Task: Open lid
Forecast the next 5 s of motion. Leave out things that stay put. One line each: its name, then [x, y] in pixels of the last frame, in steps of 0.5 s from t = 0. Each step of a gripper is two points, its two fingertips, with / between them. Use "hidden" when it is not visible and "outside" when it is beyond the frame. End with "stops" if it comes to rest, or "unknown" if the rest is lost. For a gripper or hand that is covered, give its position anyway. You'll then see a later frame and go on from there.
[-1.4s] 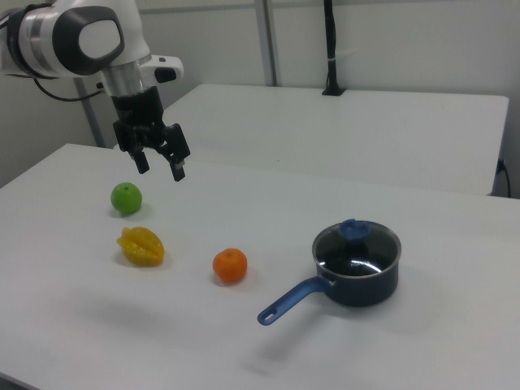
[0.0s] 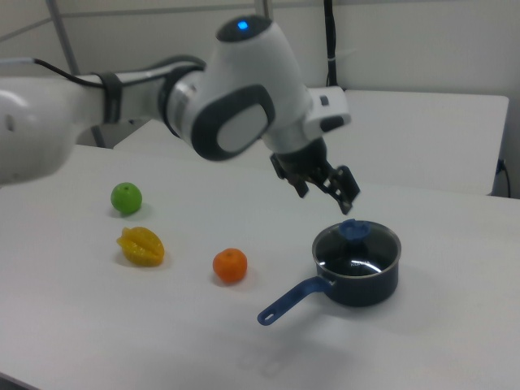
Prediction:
glass lid with blue knob: [357, 248] [357, 248] [357, 248] [356, 248] [356, 248] [353, 238] [334, 223] [263, 211] [217, 213] [207, 225] [208, 225]
gripper: [348, 210]/[309, 195] [371, 240]/[333, 225] [377, 243]/[340, 229] [372, 238]/[336, 224] [374, 238]/[343, 226] [373, 236]/[347, 226] [352, 202]/[327, 194] [278, 187]/[258, 181] [218, 208]/[201, 201] [219, 213]/[202, 207] [220, 215]/[199, 209]

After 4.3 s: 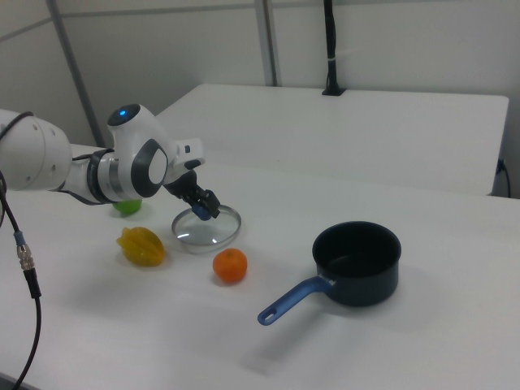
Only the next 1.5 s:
gripper: [218, 215]/[200, 208] [220, 216]/[202, 211] [223, 202]/[197, 195] [208, 184]/[181, 178]

